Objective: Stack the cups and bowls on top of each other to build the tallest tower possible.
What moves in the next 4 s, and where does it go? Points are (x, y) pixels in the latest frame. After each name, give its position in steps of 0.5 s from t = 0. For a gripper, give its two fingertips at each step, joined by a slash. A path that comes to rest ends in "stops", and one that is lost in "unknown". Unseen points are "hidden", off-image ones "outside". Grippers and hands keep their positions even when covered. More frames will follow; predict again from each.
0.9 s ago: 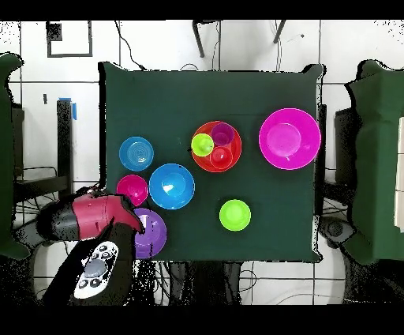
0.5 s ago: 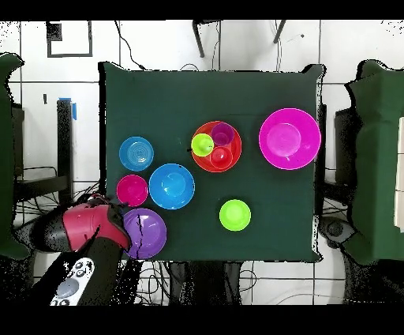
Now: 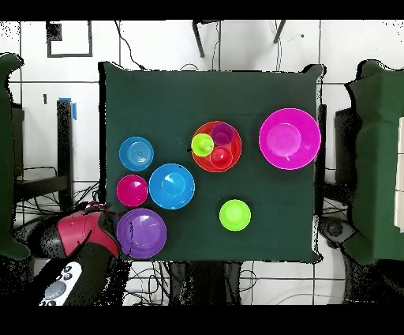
gripper: (112, 204)/(123, 209) (121, 205)/(131, 210) (130, 211)/(139, 216) (124, 218)/(133, 224) (121, 222)/(130, 228) (126, 223)/(127, 224) (126, 223)/(127, 223) (129, 221)/(129, 221) (131, 219)/(131, 219)

